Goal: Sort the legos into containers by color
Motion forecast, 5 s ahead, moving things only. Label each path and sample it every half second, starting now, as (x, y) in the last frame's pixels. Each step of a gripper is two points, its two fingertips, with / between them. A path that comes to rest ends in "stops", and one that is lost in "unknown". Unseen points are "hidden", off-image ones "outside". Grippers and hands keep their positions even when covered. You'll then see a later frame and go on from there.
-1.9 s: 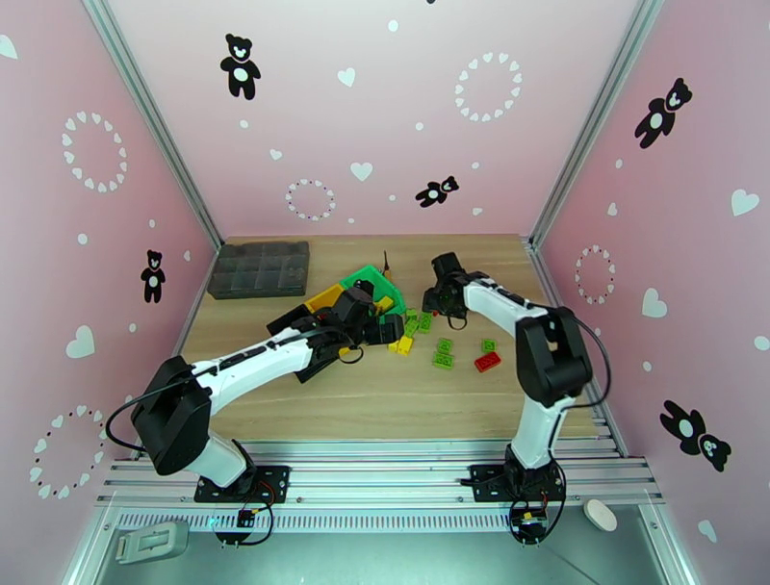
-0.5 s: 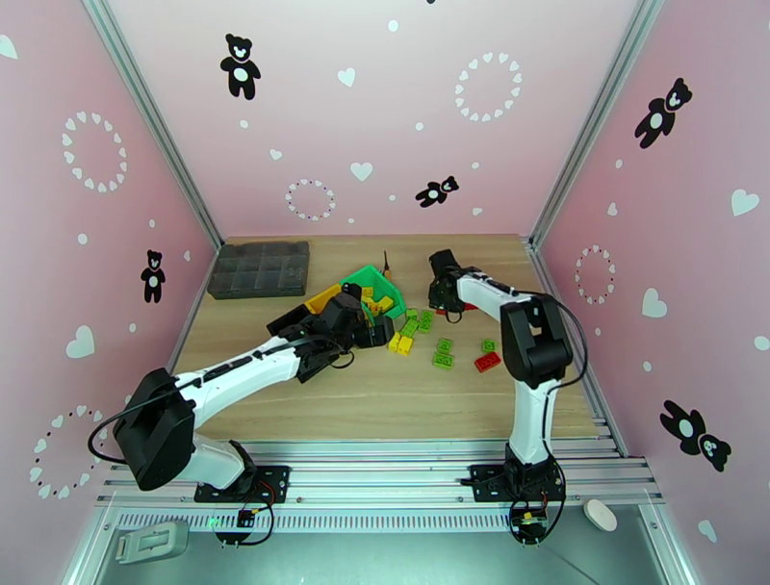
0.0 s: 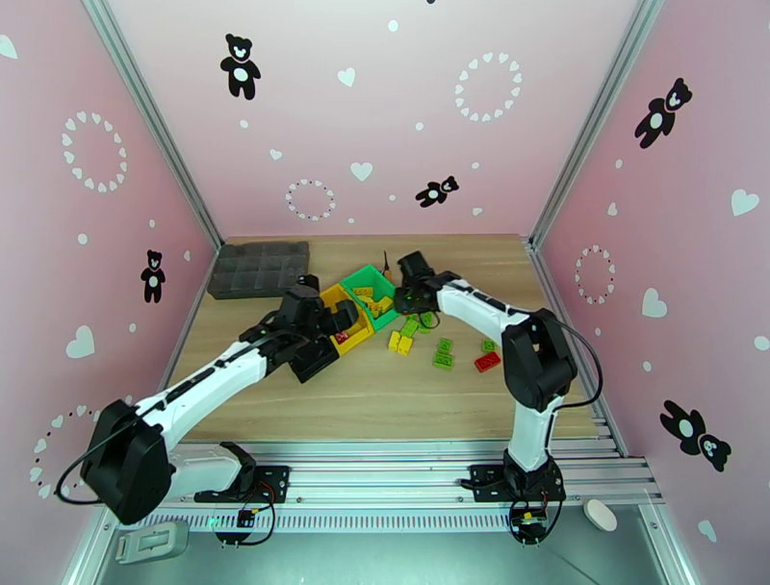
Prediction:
left gripper: (350, 303)/(356, 319) (320, 310)/(328, 324) (327, 317)/(335, 333) (366, 322)/(370, 339) (401, 327)/(402, 344) (411, 329)/(411, 345) (413, 329)/(413, 345) (413, 329)/(413, 345) (409, 326)/(410, 343) (384, 313)/(388, 329) (340, 307)/(346, 323)
right gripper: (397, 308)/(409, 312) (350, 307)/(363, 311) (354, 310)/(369, 314) (394, 315)/(409, 319) (438, 326)/(453, 332) (467, 349)/(483, 358) (470, 356)/(491, 368) (472, 358)/(495, 371) (476, 357)/(488, 365) (447, 343)/(458, 350) (373, 322)/(383, 327)

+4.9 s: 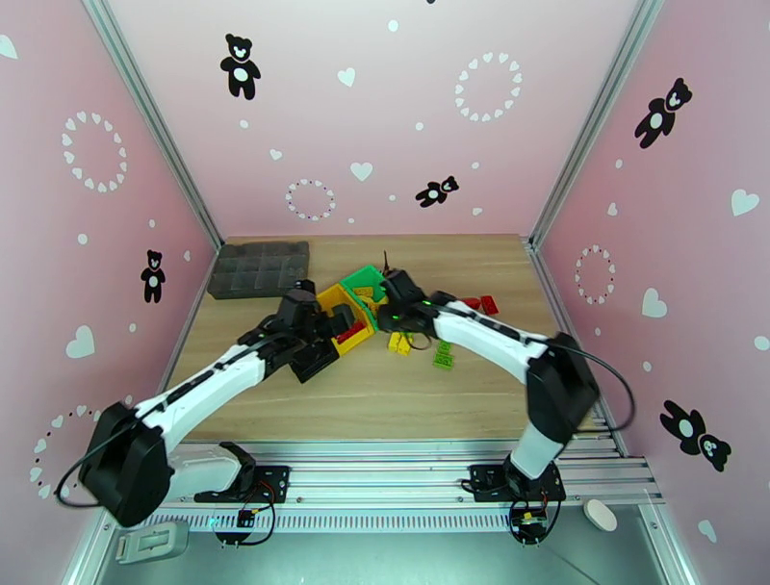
red curved lego brick: (469, 303) (469, 303) (469, 303) hidden hidden (469, 303) (469, 305) (468, 308) (452, 307) hidden hidden
left gripper: (346, 307)/(353, 323) (315, 307)/(322, 323) (319, 309)/(326, 324) (367, 314)/(372, 331) (381, 317)/(384, 334) (395, 319)/(397, 336) (398, 321)/(399, 337) (393, 321)/(395, 338) (369, 310)/(373, 326) (335, 303)/(343, 318) (324, 306)/(331, 321)
right gripper: (380, 325)/(391, 330) (342, 311)/(353, 315) (337, 307)/(353, 312) (386, 296)/(401, 299) (414, 296)/(432, 303) (441, 295)/(464, 307) (455, 297)/(475, 308) (459, 301)/(473, 308) (431, 303)/(444, 308) (373, 307)/(385, 311) (346, 308)/(358, 312)

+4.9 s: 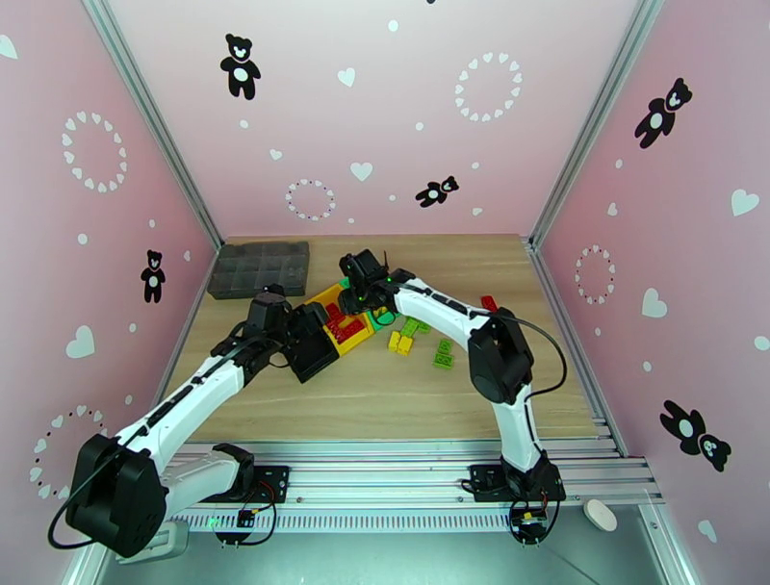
red lego brick: (488, 305) hidden hidden hidden hidden (488, 305) (489, 305) (477, 306) hidden (343, 315) (341, 317)
left gripper: (320, 306)/(327, 320) (339, 308)/(346, 324) (364, 311)/(369, 327) (398, 318)/(400, 334) (409, 321)/(409, 338) (408, 324)/(408, 342) (407, 325)/(407, 342) (395, 319)/(397, 336) (355, 307)/(360, 323) (313, 305)/(321, 320) (303, 309)/(313, 325)
right gripper: (342, 309)/(354, 313) (362, 303)/(376, 306) (390, 298)/(405, 301) (442, 303)/(460, 309) (466, 309)/(491, 318) (474, 304)/(499, 313) (479, 303)/(497, 310) (469, 304)/(483, 309) (411, 305)/(425, 309) (355, 309)/(368, 313) (338, 311)/(352, 315)

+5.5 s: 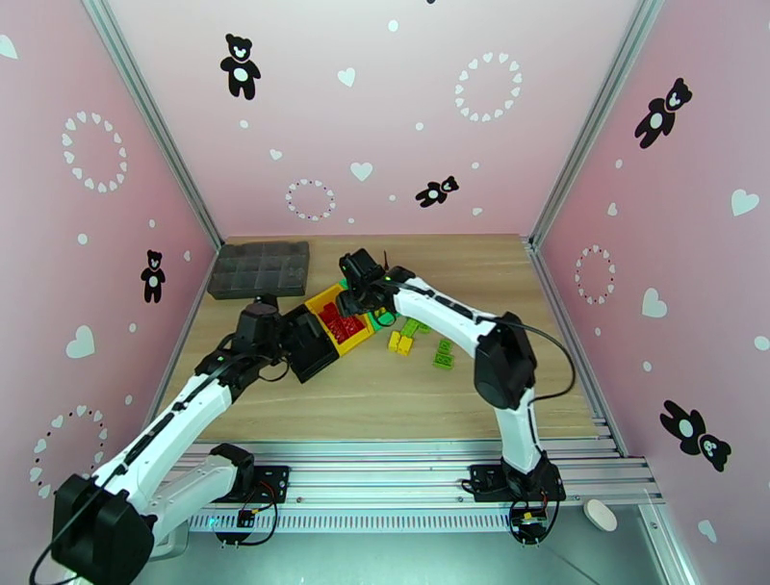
yellow lego brick: (404, 345) (404, 345) (404, 345) hidden (404, 345) (403, 345) hidden hidden (377, 294) hidden hidden
left gripper: (310, 315)/(320, 331) (340, 321)/(346, 338) (371, 327)/(373, 345) (385, 328)/(386, 346) (380, 328)/(382, 345) (377, 327)/(378, 344) (362, 313)/(366, 330) (351, 307)/(357, 324) (360, 313)/(364, 331) (383, 323)/(383, 341) (390, 328)/(397, 345)
right gripper: (339, 311)/(355, 314) (364, 323)/(379, 327) (388, 336)/(404, 339) (399, 349)/(415, 351) (391, 350)/(410, 351) (394, 347)/(409, 349) (386, 319)/(399, 321) (373, 296)/(386, 299) (383, 301)/(398, 304) (407, 328)/(423, 331) (423, 353)/(439, 357)

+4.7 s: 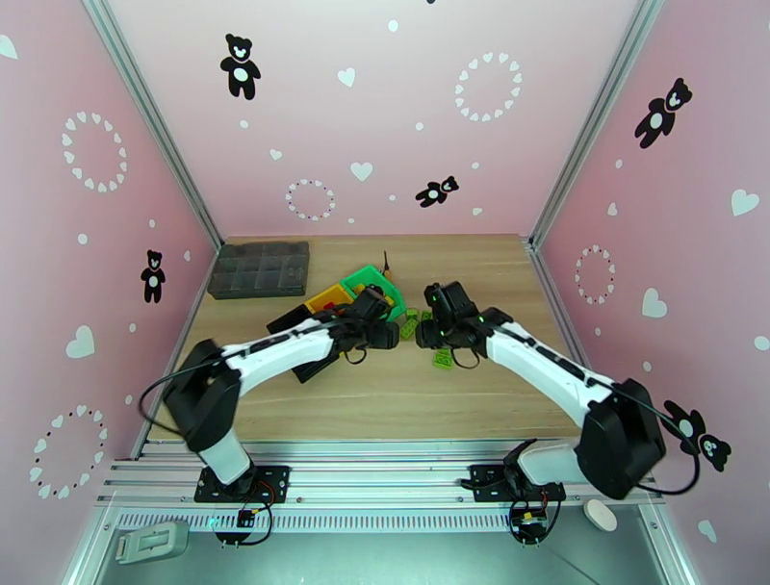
left gripper: (395, 327)/(393, 345) (388, 328)/(399, 345) (386, 331)/(397, 343) (389, 329)/(399, 340) (383, 314)/(395, 323) (374, 296)/(389, 302) (390, 279)/(389, 297) (360, 313)/(359, 332) (327, 343)/(331, 362) (319, 331)/(324, 349) (300, 300)/(308, 315)
right gripper: (419, 343)/(434, 347) (426, 359)/(441, 364) (428, 362)/(444, 367) (429, 362)/(445, 367) (432, 364)/(447, 369) (434, 367)/(450, 371) (431, 368)/(448, 371) (428, 350)/(448, 353) (432, 348)/(450, 351) (413, 343)/(426, 347) (359, 331)/(371, 335)

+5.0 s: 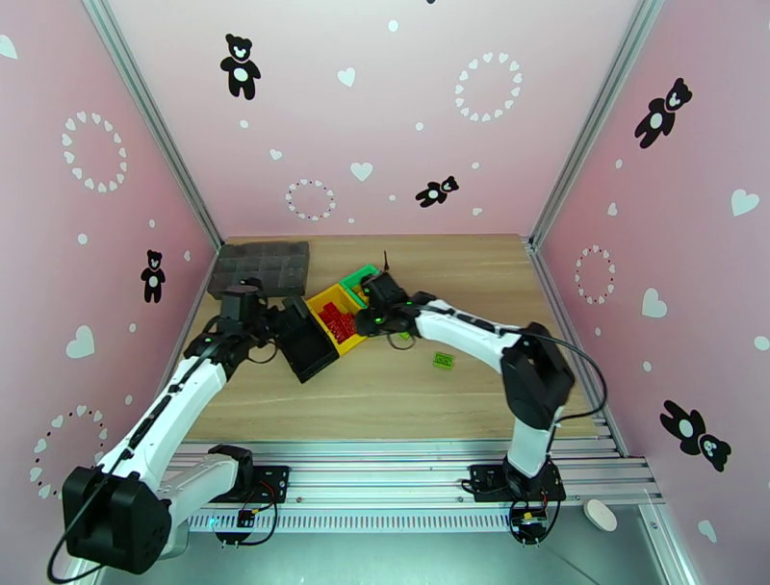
lime green lego brick: (443, 360) hidden hidden (443, 360) (443, 360) (443, 360) (438, 368) (431, 373) (427, 372) hidden hidden
left gripper: (300, 300)/(308, 315) (249, 297)/(262, 308) (250, 299)/(263, 308) (305, 304)/(314, 318) (368, 313)/(372, 330) (387, 315)/(391, 332) (387, 315)/(391, 332) (375, 314)/(379, 330) (338, 306)/(344, 322) (287, 297)/(296, 311) (264, 294)/(276, 307)
right gripper: (359, 331)/(371, 335) (295, 338)/(307, 341) (290, 335)/(307, 338) (342, 340)/(358, 342) (421, 350)/(438, 353) (421, 349)/(438, 353) (414, 362)/(433, 364) (414, 373)/(432, 374) (394, 366)/(407, 369) (335, 350)/(349, 353) (302, 341)/(317, 343)

